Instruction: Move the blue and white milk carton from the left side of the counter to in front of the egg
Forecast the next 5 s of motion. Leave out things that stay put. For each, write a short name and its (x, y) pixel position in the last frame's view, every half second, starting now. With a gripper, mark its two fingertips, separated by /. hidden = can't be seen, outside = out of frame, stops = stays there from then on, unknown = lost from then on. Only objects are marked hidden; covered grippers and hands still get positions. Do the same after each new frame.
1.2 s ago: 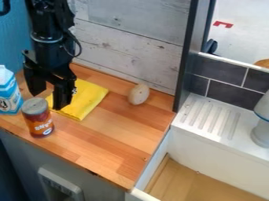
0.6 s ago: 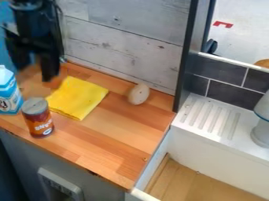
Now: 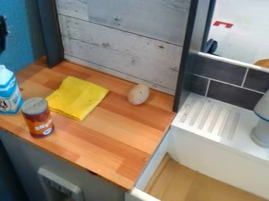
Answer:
blue and white milk carton: (6, 92) (6, 92) (6, 92) (7, 92) (6, 88) (34, 77) (98, 76) (132, 98) (135, 119) (134, 122) (134, 122)
black robot gripper: (0, 49)/(0, 58) (0, 59)/(1, 65) (0, 68)/(5, 71) (0, 76)/(12, 76) (0, 73)/(12, 74) (21, 63)/(40, 65) (78, 62)/(103, 69) (118, 80)/(139, 91) (124, 100)/(143, 113) (116, 102)/(140, 116) (97, 63)/(123, 74)

